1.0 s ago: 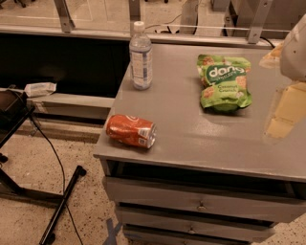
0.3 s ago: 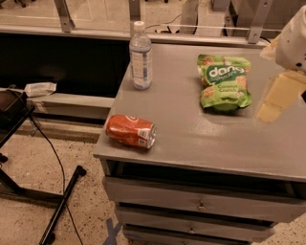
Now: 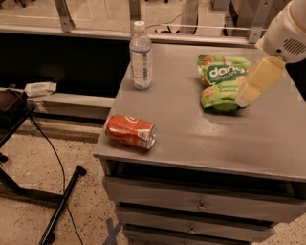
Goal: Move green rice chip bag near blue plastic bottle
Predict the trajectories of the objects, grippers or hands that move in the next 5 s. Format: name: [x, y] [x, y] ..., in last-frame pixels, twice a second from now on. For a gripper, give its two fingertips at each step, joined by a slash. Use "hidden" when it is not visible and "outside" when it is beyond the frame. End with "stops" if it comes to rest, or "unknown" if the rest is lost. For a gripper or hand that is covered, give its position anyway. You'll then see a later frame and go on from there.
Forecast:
green rice chip bag: [224, 83] [224, 83] [224, 83] [222, 84] [219, 79] [216, 69] [213, 60] [207, 63] [201, 65] [195, 68] [188, 71]
robot gripper with yellow fingers: [240, 104]/[256, 46] [216, 89]/[243, 52] [205, 88]/[230, 60] [205, 90]/[224, 70] [206, 86]/[219, 71] [209, 79]/[215, 68] [211, 71]/[212, 65] [208, 72]/[208, 66] [204, 73]/[205, 66] [198, 76]/[199, 69] [192, 79]/[193, 71]

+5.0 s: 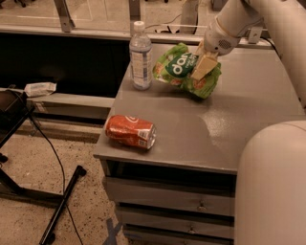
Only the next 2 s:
green rice chip bag: [188, 71] [186, 74] [183, 75] stops
robot gripper with yellow fingers: [192, 79]/[193, 71] [190, 81]/[190, 73] [188, 84]/[188, 66] [189, 87]/[188, 56] [195, 90]/[192, 47]

